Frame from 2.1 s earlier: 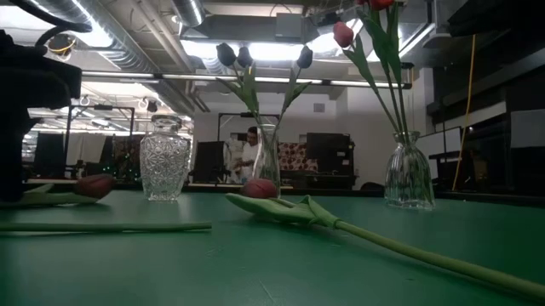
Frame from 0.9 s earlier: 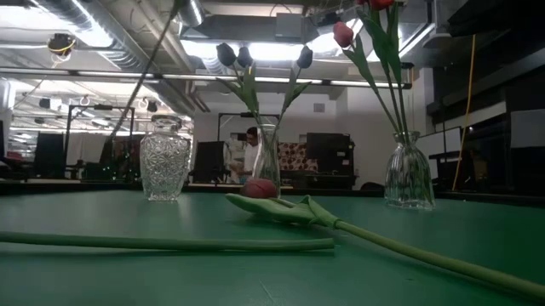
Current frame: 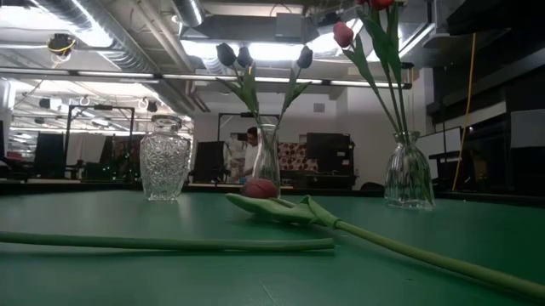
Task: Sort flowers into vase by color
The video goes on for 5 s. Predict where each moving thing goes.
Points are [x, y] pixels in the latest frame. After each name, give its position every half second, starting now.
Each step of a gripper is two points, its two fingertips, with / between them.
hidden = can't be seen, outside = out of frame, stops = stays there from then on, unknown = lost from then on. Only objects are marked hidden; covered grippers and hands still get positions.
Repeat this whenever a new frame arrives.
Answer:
dark red tulip: hidden hidden [154, 25] [157, 30] [162, 38] [165, 42] [166, 44] [166, 48] [165, 54] [166, 45] [169, 52]
robot's left gripper: outside outside outside outside outside outside outside outside [166, 6]/[166, 6] outside outside

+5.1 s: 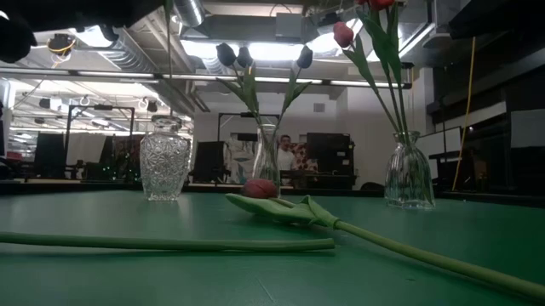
dark red tulip: [169, 54] [167, 68] [169, 78] [178, 85] [182, 90] stops
robot's left gripper: outside [165, 25]/[165, 25] [168, 46]/[168, 46] [172, 52]/[174, 47] [166, 45]/[162, 31] [131, 8]/outside [125, 3]/outside [130, 7]/outside [130, 11]/outside stops
robot's right gripper: [455, 23]/[457, 33] [455, 23]/[457, 33] [455, 23]/[456, 33] [459, 27]/[461, 38] [461, 26]/[462, 37] [464, 30]/[464, 43] [411, 45]/[416, 63] [352, 125]/[358, 137] [307, 151]/[323, 168] [273, 171]/[297, 182] [276, 186]/[302, 193]

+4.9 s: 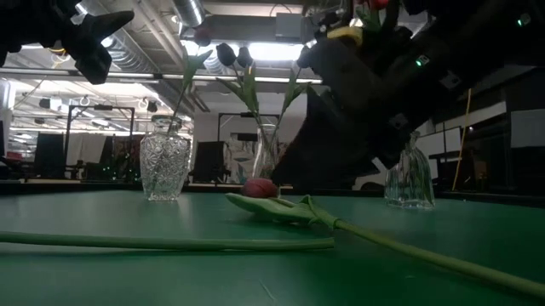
dark red tulip: [353, 229] [356, 232] [361, 229] [287, 200] [203, 169] [150, 135] [153, 51] [158, 50] [161, 54] [160, 78] [171, 89]
robot's left gripper: [130, 12]/outside [130, 12]/outside [134, 17]/outside [135, 18]/outside [142, 33]/[134, 11] [149, 61]/[144, 38] [149, 56]/[143, 32] [163, 24]/outside [189, 35]/[182, 9] [197, 40]/[192, 15] [200, 33]/[199, 30]
robot's right gripper: [270, 180]/[296, 188] [274, 216]/[301, 217] [286, 219]/[292, 219] [282, 198]/[283, 198] [260, 120]/[260, 121] [222, 75]/[222, 75] outside outside outside outside outside

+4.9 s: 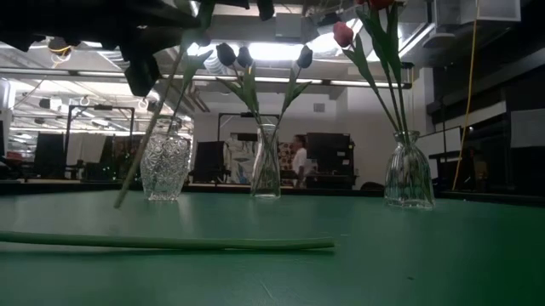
dark red tulip: [168, 89] [183, 87] [174, 69] [164, 53] [156, 43] [154, 51] [158, 58] [162, 65] [161, 72] [159, 78] [158, 82]
robot's left gripper: [199, 34]/[198, 26] [201, 40]/[201, 39] [183, 10]/[183, 9] outside outside outside outside [167, 11]/[167, 11] [170, 31]/[170, 30] [166, 60]/[166, 55] [158, 82]/[161, 74]

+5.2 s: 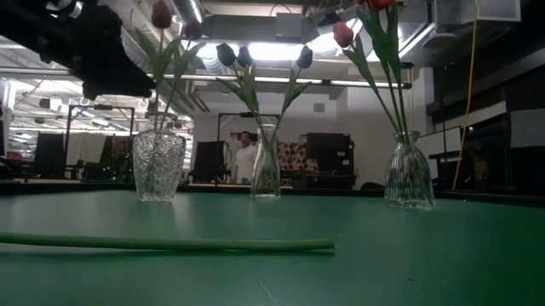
dark red tulip: [158, 83] [166, 83] [171, 85] [175, 87] [178, 88] [178, 88] [178, 88] [178, 88] [178, 88] hidden hidden
dark red tulip: [158, 244] [158, 244] [158, 244] [158, 244] [158, 244] [158, 244] [158, 244] [158, 244] [156, 242] [142, 229] [129, 216]
robot's left gripper: [152, 94]/[155, 87] [138, 83]/[140, 74] [101, 58]/[92, 38] [63, 4]/outside outside outside [90, 2]/outside [105, 9]/outside [113, 12]/outside stops
robot's right gripper: outside outside outside outside outside outside outside/[24, 51] outside/[11, 124] outside/[2, 207] outside/[37, 238] [39, 217]/[41, 217]

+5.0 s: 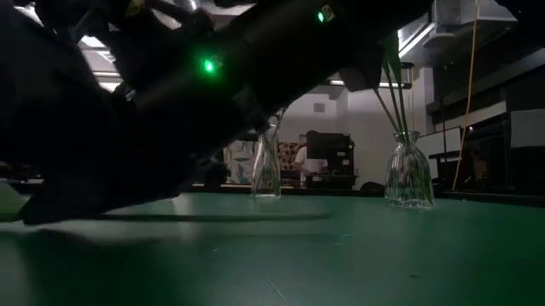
dark red tulip: [128, 215] [152, 98] hidden hidden hidden hidden hidden hidden hidden hidden hidden
robot's left gripper: [113, 12]/outside outside outside outside outside outside outside outside outside outside outside
robot's right gripper: [40, 211]/[43, 211] [130, 68]/[131, 68] [241, 1]/[242, 2] outside outside outside outside outside outside outside outside

